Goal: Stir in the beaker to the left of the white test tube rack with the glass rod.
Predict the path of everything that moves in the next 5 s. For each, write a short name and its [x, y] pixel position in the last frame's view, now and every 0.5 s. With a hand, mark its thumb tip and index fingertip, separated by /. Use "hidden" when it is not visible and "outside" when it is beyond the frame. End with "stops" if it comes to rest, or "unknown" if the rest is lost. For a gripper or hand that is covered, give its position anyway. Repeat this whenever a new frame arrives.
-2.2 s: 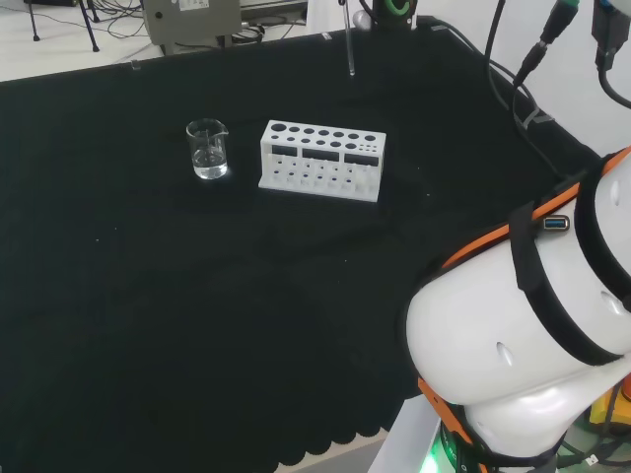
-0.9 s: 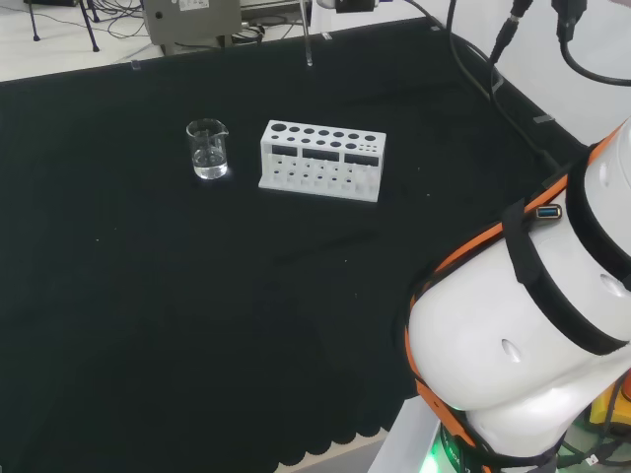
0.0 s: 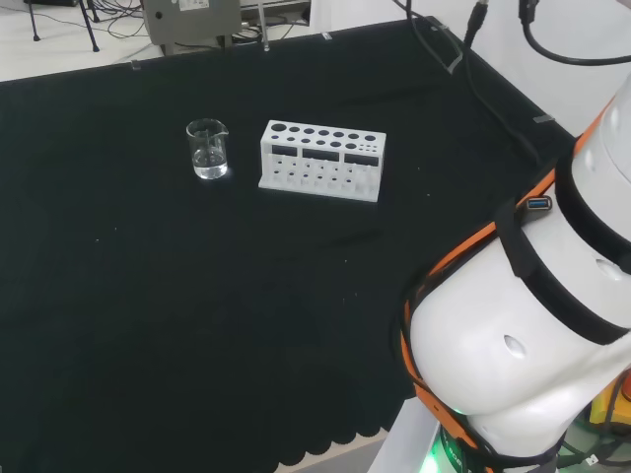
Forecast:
glass rod: [260, 4] [235, 15] [209, 22] [194, 30] [194, 34] [205, 43] [207, 56] [204, 67] [202, 77] [201, 86] [200, 96]
five-fingered robot hand: outside outside outside outside [195, 1]/[185, 3] [201, 7]/[192, 8] [202, 21]/[193, 21] [199, 32]/[190, 32] [197, 42]/[188, 42] [196, 52]/[187, 52] [194, 61]/[186, 62]

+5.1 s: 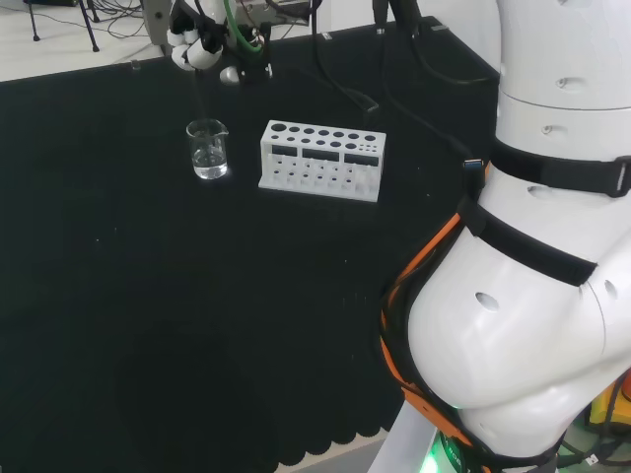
glass rod: [200, 98] [202, 103] [200, 108] [197, 109] [199, 101] [208, 104] [205, 107] [194, 101] [189, 99] [187, 102] [185, 105]
five-fingered robot hand: [194, 63]/[185, 64] [197, 68]/[189, 70] [194, 73]/[186, 75] [191, 74]/[182, 76] [194, 66]/[186, 67] [205, 69]/[196, 71] [200, 72]/[191, 74] [185, 66]/[177, 68] [180, 64]/[172, 66] [177, 67]/[169, 69] [175, 70]/[166, 72]

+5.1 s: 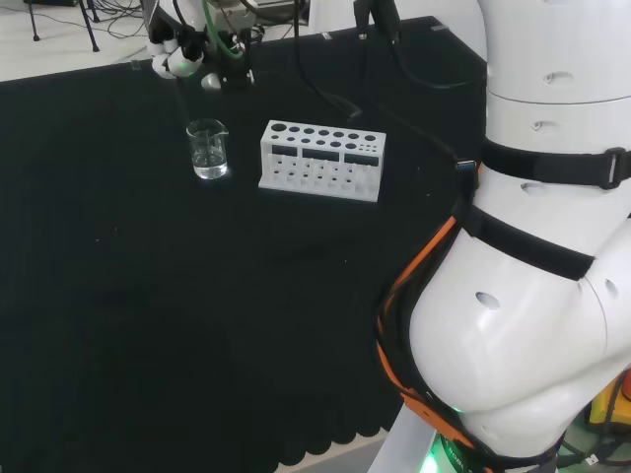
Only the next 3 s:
glass rod: [184, 105] [200, 101] [210, 101] [197, 104] [194, 106] [207, 104] [215, 102]
five-fingered robot hand: [175, 71]/[166, 73] [196, 66]/[188, 68] [209, 66]/[201, 68] [193, 69]/[184, 71] [190, 70]/[181, 72] [205, 68]/[197, 70] [215, 67]/[206, 69]

